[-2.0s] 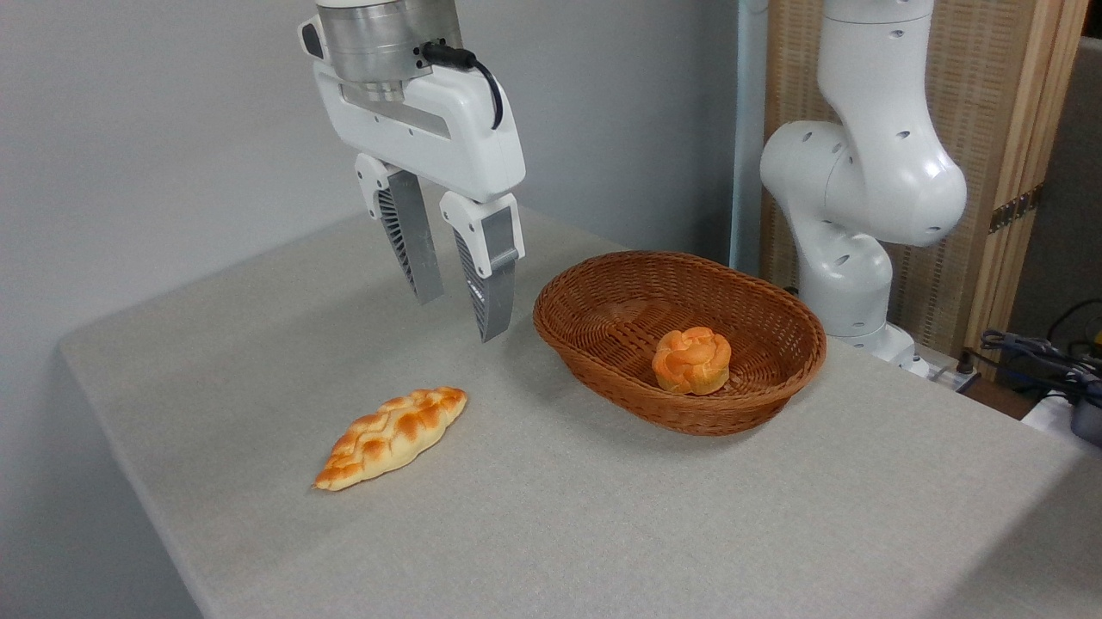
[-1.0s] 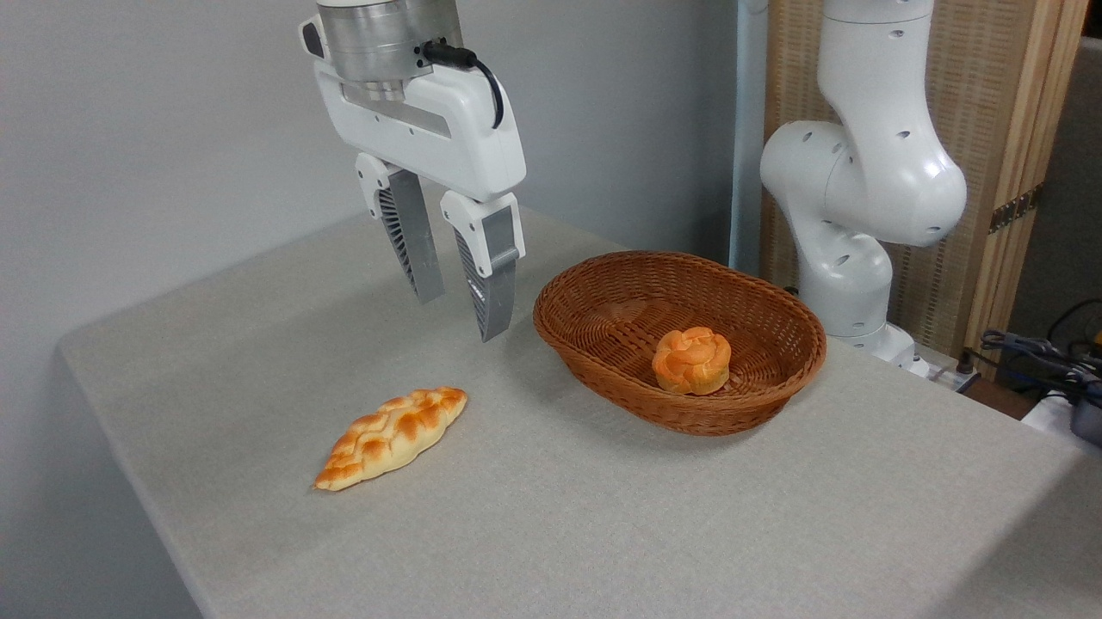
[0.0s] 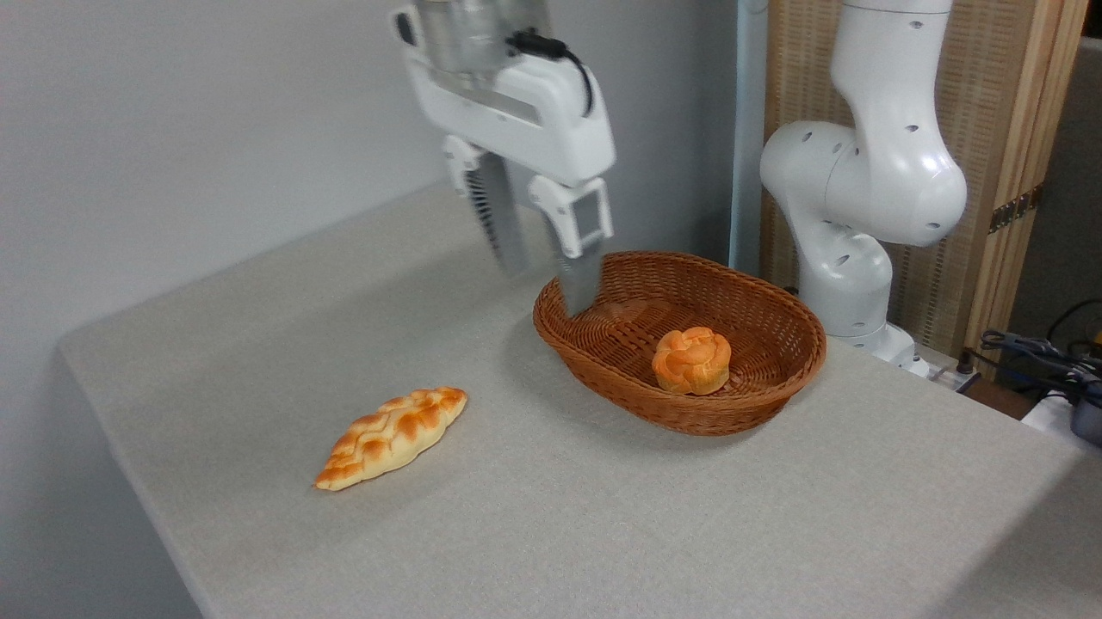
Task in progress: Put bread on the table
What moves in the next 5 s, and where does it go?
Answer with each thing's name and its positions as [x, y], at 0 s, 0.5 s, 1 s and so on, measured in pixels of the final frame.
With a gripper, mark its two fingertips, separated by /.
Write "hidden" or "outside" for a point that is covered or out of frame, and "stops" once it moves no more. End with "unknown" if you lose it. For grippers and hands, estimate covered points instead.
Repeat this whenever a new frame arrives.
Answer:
robot gripper: [515, 272]/[579, 311] [579, 291]/[637, 331] [644, 310]/[696, 350] [673, 327]/[723, 366] [672, 335]/[720, 373] [668, 334]/[718, 371] [665, 331]/[715, 370] [663, 328]/[711, 368] [670, 344]/[716, 380] [670, 347]/[716, 383] [679, 348]/[706, 368]

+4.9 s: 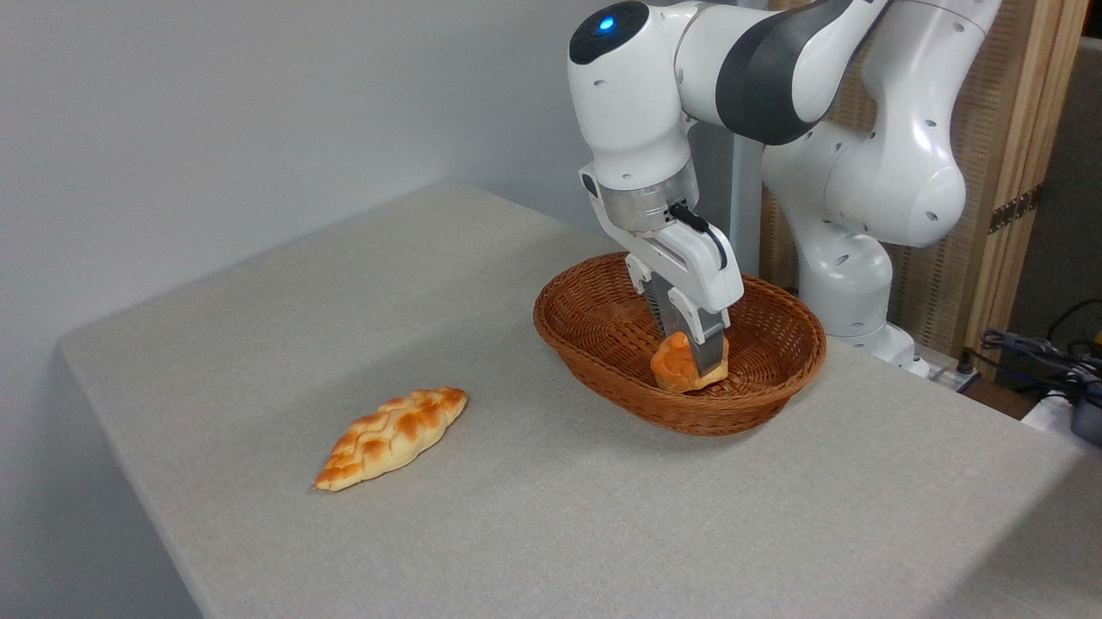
round orange bread roll: [691, 361] [687, 334] [581, 327] [506, 453] [502, 485] [498, 497] stops
robot gripper: [680, 354]/[708, 375] [675, 322]/[701, 340] [572, 317]/[598, 338] [496, 441]/[523, 467] [490, 465]/[522, 496] [454, 418]/[502, 459] [427, 338]/[490, 382] [426, 294]/[491, 334] [436, 303]/[508, 341] [426, 296]/[494, 334] [421, 293]/[486, 330]

